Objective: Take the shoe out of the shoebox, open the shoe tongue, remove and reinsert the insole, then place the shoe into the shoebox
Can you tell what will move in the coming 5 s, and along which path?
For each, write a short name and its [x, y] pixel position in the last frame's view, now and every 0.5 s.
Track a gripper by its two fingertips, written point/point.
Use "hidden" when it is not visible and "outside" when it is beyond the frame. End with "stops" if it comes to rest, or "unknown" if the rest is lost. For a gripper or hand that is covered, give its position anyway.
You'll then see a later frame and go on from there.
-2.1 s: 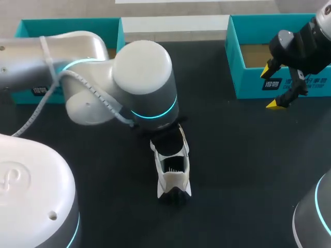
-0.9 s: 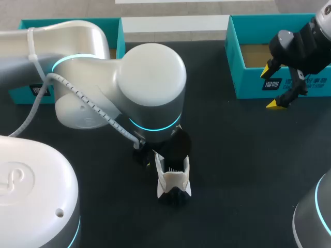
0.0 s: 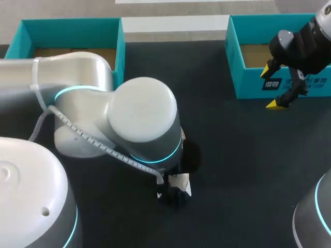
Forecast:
beige sneaker: [170, 154] [170, 154] [170, 154] [179, 152] [176, 148] [160, 134] [152, 119] [148, 107] [136, 91] [110, 69] [88, 51]
robot's left gripper: [167, 160]/[170, 191] [173, 169]/[175, 199] [178, 178]/[180, 203] [182, 193]/[183, 204] [179, 198]/[180, 203] [163, 182]/[165, 186] [153, 155]/[155, 160] [150, 148]/[153, 153] [134, 133]/[136, 137] [104, 106]/[105, 109] [78, 83]/[78, 86]

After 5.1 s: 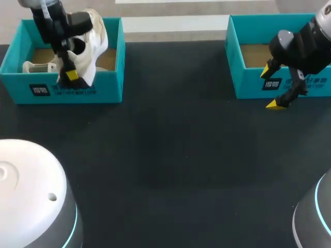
beige sneaker: [83, 48] [68, 41] [64, 39] [45, 26] [34, 11] [33, 3] [32, 1] [43, 7] [54, 13] [60, 18] [61, 21]
robot's left gripper: [74, 78]/[75, 81] [60, 67]/[60, 69] [58, 67]/[58, 69] [38, 52]/[38, 54] [23, 36]/[23, 38] [23, 24]/[23, 26] [23, 23]/[23, 24] [17, 23]/[15, 25] [17, 20]/[13, 22] stops

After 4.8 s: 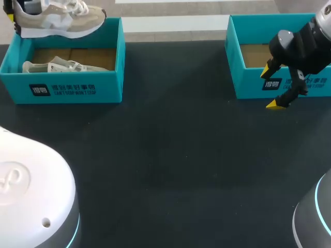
beige sneaker: [59, 19] [63, 25] [63, 32] [66, 35] [69, 38] [72, 45] [77, 50] stops
robot's left gripper: [17, 22]/[12, 23] [19, 26]/[14, 26] [20, 32]/[15, 32] [23, 33]/[18, 33] [29, 37]/[24, 37] [35, 47]/[31, 47] [42, 54]/[38, 55] [50, 52]/[34, 53] [51, 37]/[27, 38] [47, 39]/[23, 35] [42, 47]/[17, 45]

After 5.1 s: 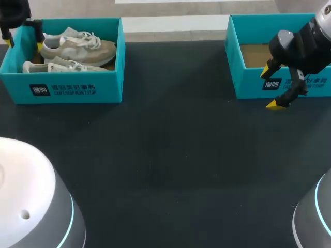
white sneaker with black logo: [67, 76] [67, 76] [67, 76] [67, 76] [67, 75] [64, 69] [55, 48] [50, 34] [51, 30] [58, 30] [81, 41]
robot's left gripper: [39, 51]/[14, 49] [38, 66]/[16, 63] [39, 74]/[18, 72] [41, 81]/[20, 80] [34, 84]/[24, 83] [26, 76]/[21, 75] [13, 54]/[8, 53] [6, 36]/[0, 36] [6, 37]/[0, 36] [10, 37]/[4, 37] [34, 49]/[28, 49]

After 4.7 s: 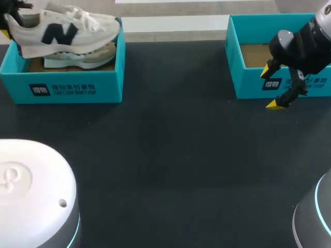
white sneaker with black logo: [63, 32] [93, 47] [123, 68] [139, 83] [140, 84] [158, 92] [183, 108] [200, 121] [200, 132] [194, 145] [192, 151]
robot's left gripper: [17, 40]/[11, 40] [44, 56]/[38, 56] [73, 80]/[67, 80] [85, 90]/[79, 89] [85, 90]/[79, 90] [105, 101]/[99, 101] [127, 113]/[121, 113] [149, 124]/[143, 124] [149, 138]/[144, 138] [145, 150]/[139, 150] [145, 157]/[140, 156]

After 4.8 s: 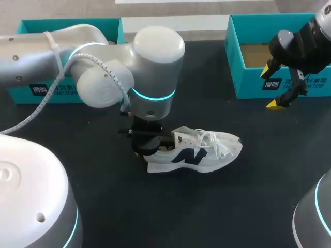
robot's left gripper: [144, 154]/[138, 154] [147, 159]/[140, 158] [165, 152]/[137, 153] [157, 134]/[130, 144] [144, 129]/[120, 149] [134, 127]/[118, 153] [119, 129]/[114, 157] [114, 143]/[114, 169] [115, 150]/[117, 175] [116, 149]/[118, 175] [133, 151]/[135, 175]

